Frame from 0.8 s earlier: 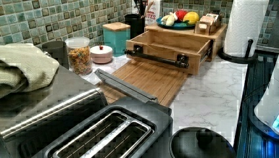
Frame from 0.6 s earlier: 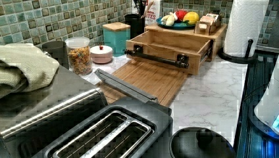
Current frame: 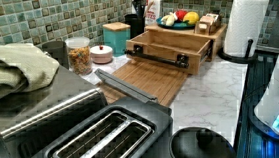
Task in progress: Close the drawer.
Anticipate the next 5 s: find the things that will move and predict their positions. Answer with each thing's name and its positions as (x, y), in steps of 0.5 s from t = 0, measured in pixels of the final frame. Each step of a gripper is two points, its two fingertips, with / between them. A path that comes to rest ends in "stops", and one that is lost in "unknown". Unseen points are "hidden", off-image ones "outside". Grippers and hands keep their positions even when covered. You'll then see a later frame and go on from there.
wooden drawer with black handle: (168, 51) (168, 51) (168, 51) (168, 51) (168, 51) (168, 51) (168, 51) (173, 48) (178, 44) (181, 41) (182, 40)
black robot gripper: (140, 18)/(142, 17) (140, 30)/(143, 29) (136, 40)/(139, 39) (138, 52)/(140, 51) (139, 63)/(142, 62) (145, 70)/(147, 69) (150, 69)/(153, 68) (156, 62)/(159, 61) (163, 56)/(166, 55) (168, 52)/(171, 51) (171, 48)/(174, 48)

